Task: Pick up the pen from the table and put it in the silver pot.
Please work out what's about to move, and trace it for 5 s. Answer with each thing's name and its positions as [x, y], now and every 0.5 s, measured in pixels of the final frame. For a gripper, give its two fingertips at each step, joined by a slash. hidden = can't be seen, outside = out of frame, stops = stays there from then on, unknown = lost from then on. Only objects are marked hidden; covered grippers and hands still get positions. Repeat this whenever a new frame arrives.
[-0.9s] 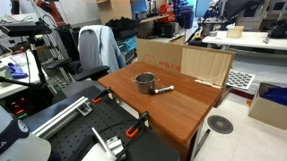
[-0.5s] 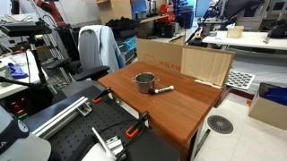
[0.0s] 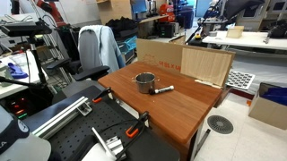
white marker pen with black cap: [162, 90] [162, 90] [162, 90] [162, 90] [162, 90] [162, 90] [162, 90] [162, 91] [162, 92] [163, 91] [166, 85]
gripper: outside outside [129, 24]/[120, 19] [157, 56]/[147, 47] [170, 81]/[162, 70] [177, 90]/[170, 78] [177, 93]/[171, 82] [175, 95]/[169, 84] [173, 96]/[170, 89] [173, 94]/[172, 91] [178, 89]/[176, 86]

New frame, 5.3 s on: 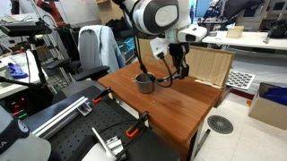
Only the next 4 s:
white marker pen with black cap: [169, 78] [167, 66] [158, 65] [149, 72] [150, 74] [150, 75] [148, 78] stops
gripper: [182, 80]/[180, 77] [182, 62]/[180, 59] [172, 63]/[170, 60] [161, 70]/[159, 68] [163, 71]/[161, 69] [162, 71]/[160, 69] [160, 76]/[156, 72] [163, 75]/[157, 67] [162, 59]/[155, 51]

